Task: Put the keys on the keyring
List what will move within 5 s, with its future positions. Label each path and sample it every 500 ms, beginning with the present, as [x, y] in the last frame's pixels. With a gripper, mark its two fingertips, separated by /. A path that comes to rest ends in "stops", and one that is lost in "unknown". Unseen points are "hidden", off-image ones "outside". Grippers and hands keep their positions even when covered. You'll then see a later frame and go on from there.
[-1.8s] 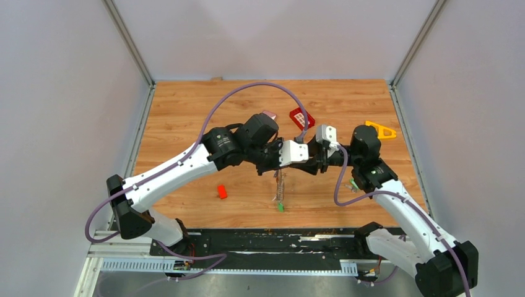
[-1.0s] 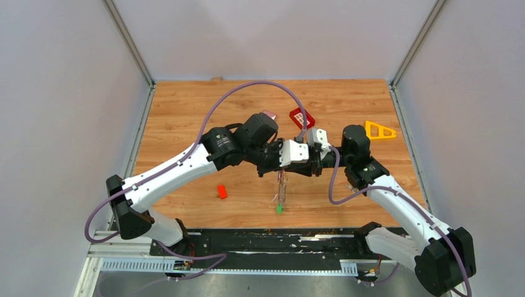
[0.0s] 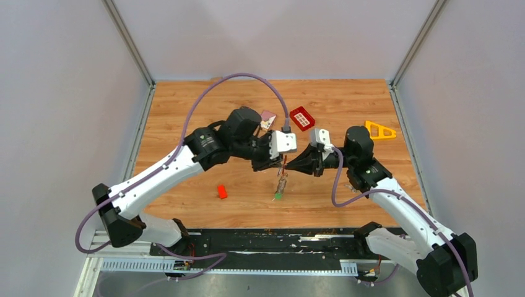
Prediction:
robot's right gripper: [285, 166]/[285, 165] [287, 159]/[287, 159] [287, 159]/[287, 158] [287, 159]/[287, 159] [287, 159]/[287, 158] [287, 158]/[287, 158] [287, 159]/[287, 158] [287, 159]/[287, 159] [289, 160]/[290, 153] [289, 165]/[289, 156] [286, 166]/[285, 159]

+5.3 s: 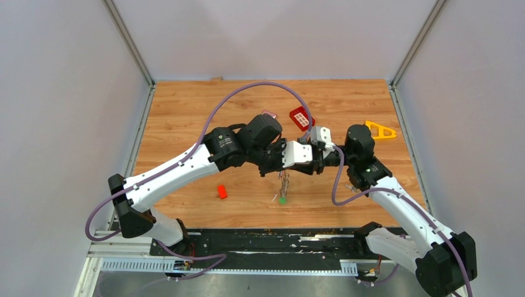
metal keyring with red handle and tagged keys: [284, 179] [285, 179] [284, 178] [285, 178] [284, 179] [286, 165] [287, 171] stops
robot's left gripper: [284, 168]/[284, 168] [284, 168]/[284, 168] [283, 168]/[283, 168] [284, 168]/[284, 168] [282, 165]/[283, 166] [278, 151]/[278, 163] [284, 156]/[284, 159] [285, 159]/[285, 159] [283, 157]/[283, 163] [285, 155]/[285, 161] [288, 158]/[288, 158]
robot's right gripper: [285, 166]/[285, 160] [285, 165]/[285, 163] [285, 167]/[285, 164] [285, 167]/[285, 164] [285, 165]/[285, 165] [288, 154]/[288, 153] stops

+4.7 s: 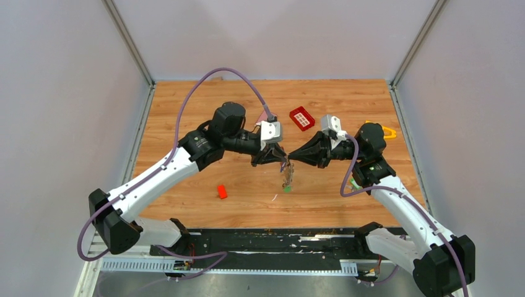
robot's left gripper: [286, 157]/[286, 160] [288, 158]/[288, 158] [284, 158]/[284, 158] [283, 162]/[283, 162] [284, 164]/[284, 164] [285, 163]/[285, 163] [285, 163]/[285, 163] [273, 155]/[274, 162] [282, 159]/[282, 164] [285, 165]/[285, 165] [288, 166]/[288, 167]

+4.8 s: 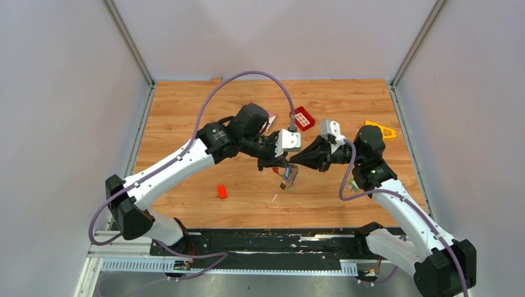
metal keyring with red handle and tagged keys: [287, 174] [287, 173] [288, 174] [288, 174] [278, 168] [284, 173] [287, 176] [289, 177] [289, 170] [290, 167] [290, 166]
robot's left gripper: [287, 167]/[287, 167] [286, 160]/[286, 166] [289, 161]/[289, 167] [289, 164]/[289, 164] [277, 155]/[277, 155] [277, 158]/[277, 158] [282, 163]/[282, 163] [283, 164]/[283, 164] [276, 157]/[276, 164] [286, 152]/[286, 158] [290, 153]/[291, 156]
robot's right gripper: [289, 159]/[289, 159] [289, 158]/[289, 158] [289, 158]/[289, 157] [289, 158]/[289, 158] [290, 161]/[290, 152] [288, 161]/[288, 151] [286, 159]/[287, 152] [285, 158]/[285, 158] [288, 154]/[288, 154] [292, 148]/[292, 147] [292, 148]/[292, 147]

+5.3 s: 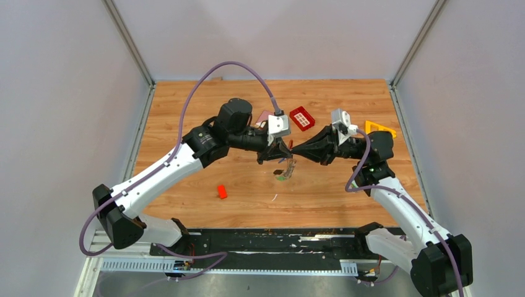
metal keyring with red handle and tagged keys: [289, 162] [286, 169] [276, 165] [281, 174] [279, 171] [281, 171] [283, 176] [284, 176] [283, 173] stops
robot's left gripper: [292, 156]/[292, 156] [286, 150]/[286, 150] [279, 155]/[279, 155] [276, 155]/[276, 155] [278, 158]/[278, 158] [282, 162]/[282, 162] stops
robot's right gripper: [292, 149]/[292, 148] [292, 151]/[292, 147] [291, 155]/[292, 146] [287, 158]/[288, 150] [286, 159]/[286, 152] [285, 157]/[285, 154] stops

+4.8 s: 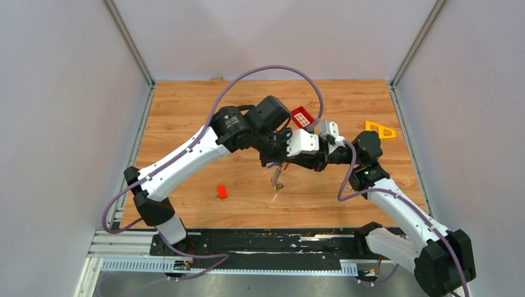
metal keyring with red handle and tagged keys: [279, 173] [285, 172] [287, 173] [287, 173] [291, 175] [291, 173] [291, 173] [290, 173] [290, 175] [277, 189] [267, 196]
robot's left gripper: [284, 162]/[284, 162] [274, 154]/[274, 161] [283, 155]/[283, 160] [286, 161]/[286, 161] [288, 161]/[288, 161] [287, 159]/[287, 159] [286, 157]/[286, 157] [284, 159]/[284, 159] [285, 164]/[285, 164] [279, 162]/[279, 162] [271, 161]/[271, 161]
robot's right gripper: [285, 158]/[285, 157] [288, 156]/[288, 156] [289, 157]/[289, 156] [290, 157]/[290, 156] [290, 157]/[290, 156] [290, 156]/[290, 156] [290, 157]/[290, 156] [289, 157]/[289, 156] [289, 160]/[289, 159] [295, 162]/[297, 151] [301, 167]/[304, 154]

